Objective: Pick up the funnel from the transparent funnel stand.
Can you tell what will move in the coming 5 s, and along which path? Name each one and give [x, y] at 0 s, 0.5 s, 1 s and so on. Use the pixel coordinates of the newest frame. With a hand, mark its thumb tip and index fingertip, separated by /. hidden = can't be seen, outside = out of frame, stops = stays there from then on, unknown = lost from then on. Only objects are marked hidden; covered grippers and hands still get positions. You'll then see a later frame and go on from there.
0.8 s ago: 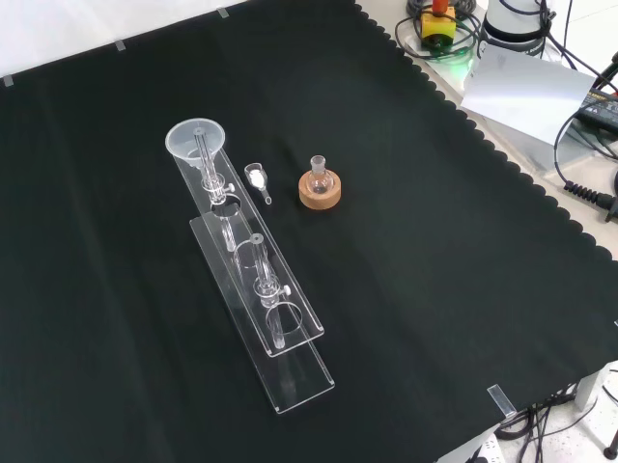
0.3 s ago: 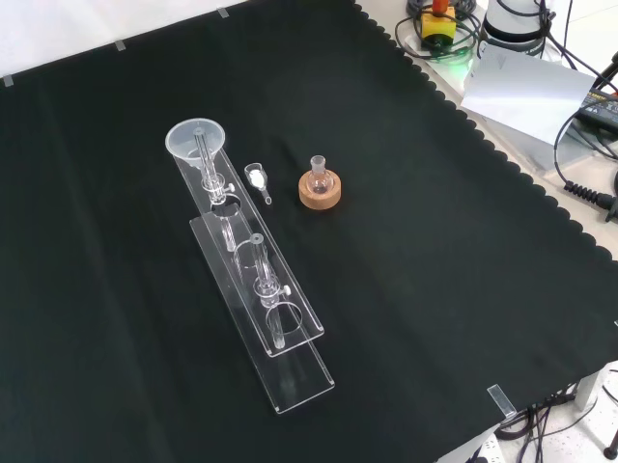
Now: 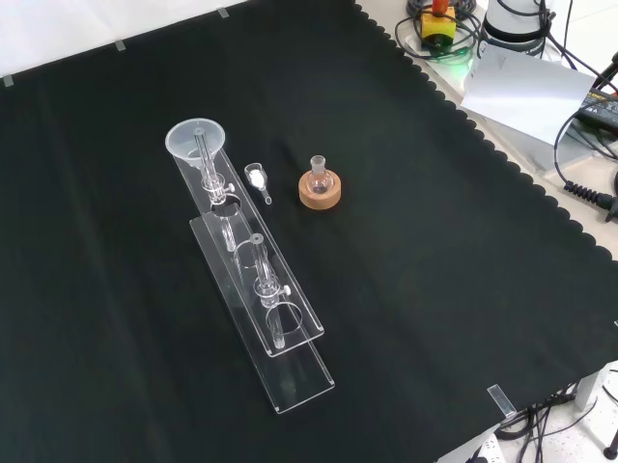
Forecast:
white five-fingered robot hand: outside outside outside [209, 45]/[143, 32] [205, 76]/[132, 67] [208, 114]/[130, 111] [217, 126]/[137, 125] [227, 135]/[142, 137] [234, 144]/[145, 148] [238, 145]/[149, 151] [241, 141]/[154, 149]

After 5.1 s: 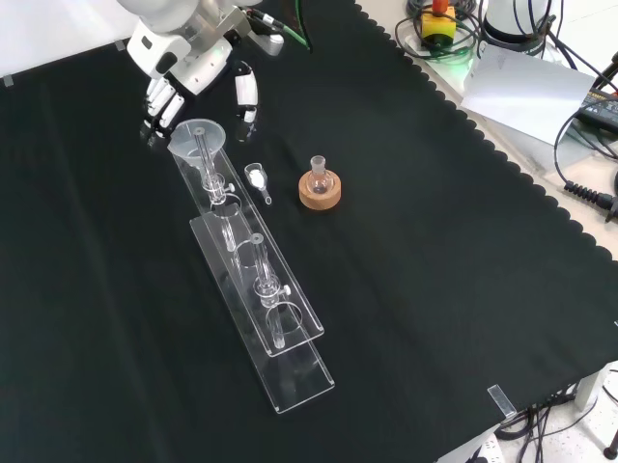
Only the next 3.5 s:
translucent plastic funnel: [197, 147] [197, 147] [196, 147] [196, 147] [196, 147] [200, 145] [201, 131] [196, 109]
white five-fingered robot hand: [243, 140]/[155, 149] [245, 146]/[159, 155] [243, 151]/[156, 159] [243, 152]/[156, 160] [239, 153]/[152, 162] [240, 151]/[159, 162] [240, 142]/[163, 151] [234, 122]/[153, 128]

